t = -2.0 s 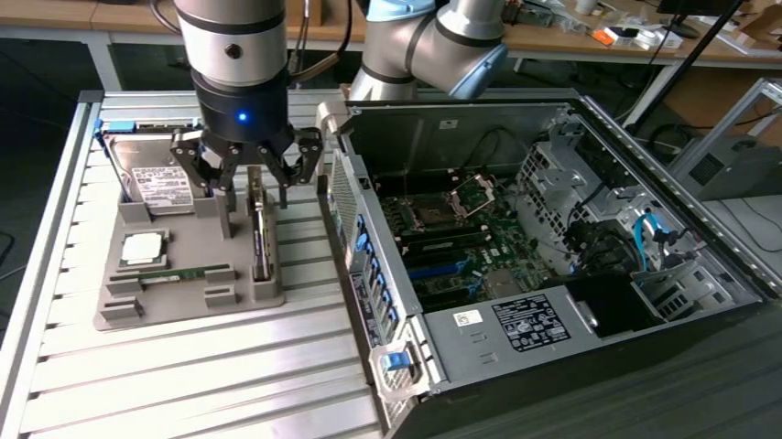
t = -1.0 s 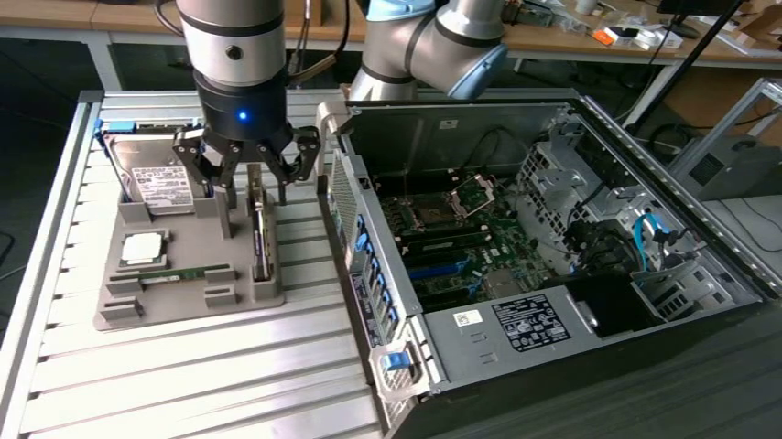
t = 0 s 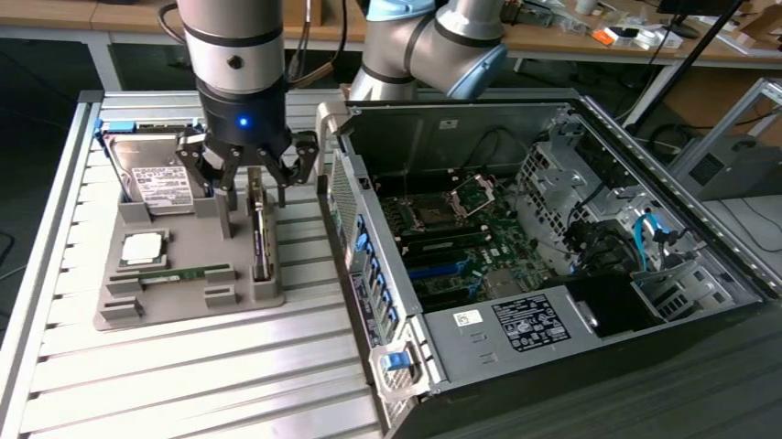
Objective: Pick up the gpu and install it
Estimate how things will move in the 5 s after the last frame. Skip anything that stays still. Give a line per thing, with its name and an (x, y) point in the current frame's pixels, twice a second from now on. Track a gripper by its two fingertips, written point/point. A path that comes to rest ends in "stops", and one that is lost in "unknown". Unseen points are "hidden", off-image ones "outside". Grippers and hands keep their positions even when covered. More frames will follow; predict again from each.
gripper: (278, 200)/(235, 202) (278, 205)/(236, 207) (279, 208)/(237, 210) (279, 209)/(238, 212) (279, 213)/(238, 215) (280, 216)/(239, 219) (280, 219)/(239, 221) (280, 220)/(239, 222) (279, 220)/(239, 223) (273, 221)/(246, 223) (267, 222)/(253, 223)

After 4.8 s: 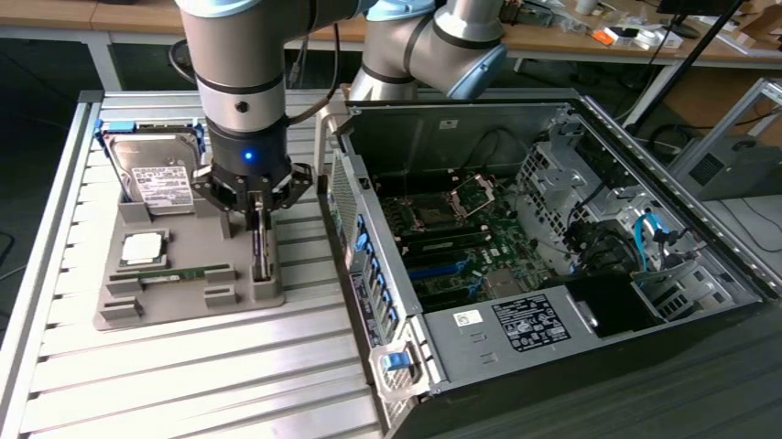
graphics card: (259, 228) (259, 228) (259, 228) (259, 227) (259, 226) (258, 223) (258, 221) (258, 218) (258, 213) (258, 210) (258, 206)
gripper: (268, 222)/(251, 223) (267, 222)/(253, 223) (267, 222)/(253, 223) (266, 222)/(253, 222) (266, 217)/(252, 218) (266, 214)/(252, 215) (266, 212)/(252, 212) (265, 207)/(251, 208) (265, 202)/(251, 203) (265, 199)/(251, 200) (265, 195)/(250, 196)

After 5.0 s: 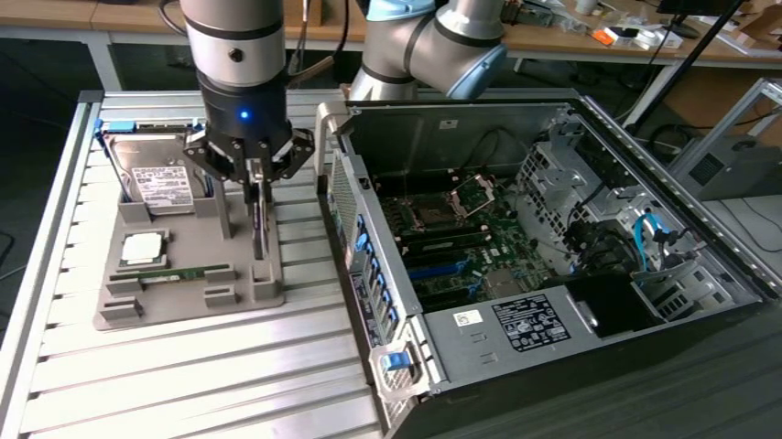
graphics card: (258, 206) (257, 202) (256, 196) (256, 188) (255, 180) (254, 173) (254, 166) (254, 161) (254, 154) (252, 146) (252, 139)
gripper: (265, 195)/(250, 196) (264, 191)/(250, 191) (264, 186)/(249, 187) (264, 182)/(249, 182) (263, 175)/(248, 176) (263, 162)/(247, 163) (262, 155)/(246, 155) (262, 149)/(245, 150) (262, 143)/(245, 143) (261, 135)/(244, 135) (261, 128)/(243, 128)

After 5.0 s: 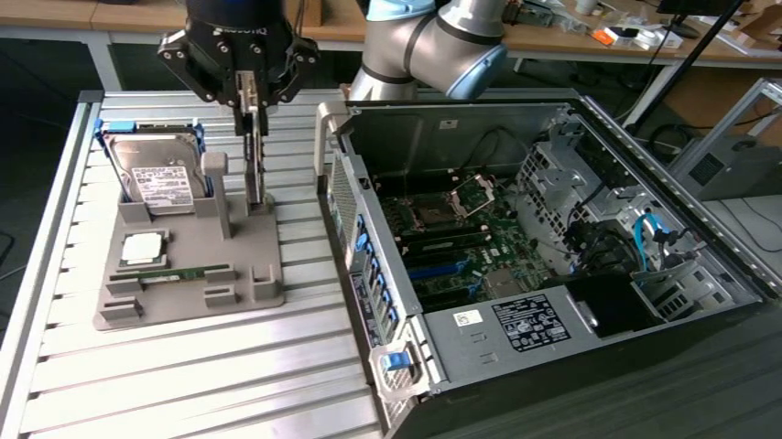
graphics card: (252, 139) (252, 133) (251, 125) (250, 117) (250, 109) (249, 103) (250, 104) (250, 104) (253, 106) (257, 109) (264, 111)
gripper: (261, 128)/(243, 128) (260, 121)/(243, 121) (260, 113)/(242, 113) (259, 105)/(241, 105) (259, 97)/(240, 97) (258, 91)/(239, 90) (258, 90)/(239, 90) (259, 92)/(240, 91) (261, 95)/(242, 95) (266, 98)/(247, 98) (272, 100)/(253, 99)

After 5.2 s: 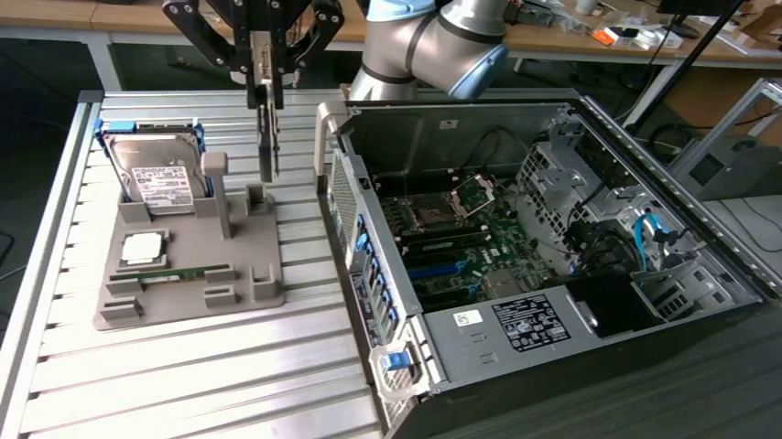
graphics card: (266, 112) (276, 114) (285, 115) (294, 117) (301, 117) (308, 117) (314, 117) (321, 117) (328, 117) (335, 117) (341, 118)
gripper: (275, 100)/(256, 100) (283, 102)/(264, 102) (292, 104)/(274, 103) (301, 105)/(282, 105) (307, 106)/(289, 105) (313, 106)/(295, 106) (319, 106)/(301, 106) (325, 107)/(307, 106) (333, 107)/(315, 107) (340, 107)/(322, 107) (346, 108)/(329, 107)

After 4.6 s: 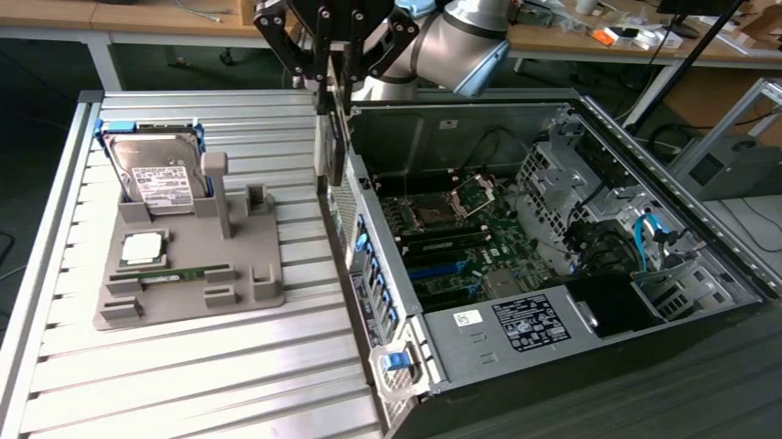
graphics card: (336, 117) (342, 118) (348, 118) (354, 119) (360, 121) (367, 122) (373, 124) (379, 125) (386, 127) (392, 129) (397, 130)
gripper: (341, 107)/(323, 107) (347, 108)/(330, 107) (352, 108)/(335, 108) (360, 108)/(343, 108) (365, 109)/(348, 108) (370, 109)/(353, 109) (375, 110)/(359, 110) (381, 112)/(364, 112) (387, 113)/(371, 112) (396, 113)/(380, 113) (402, 114)/(386, 114)

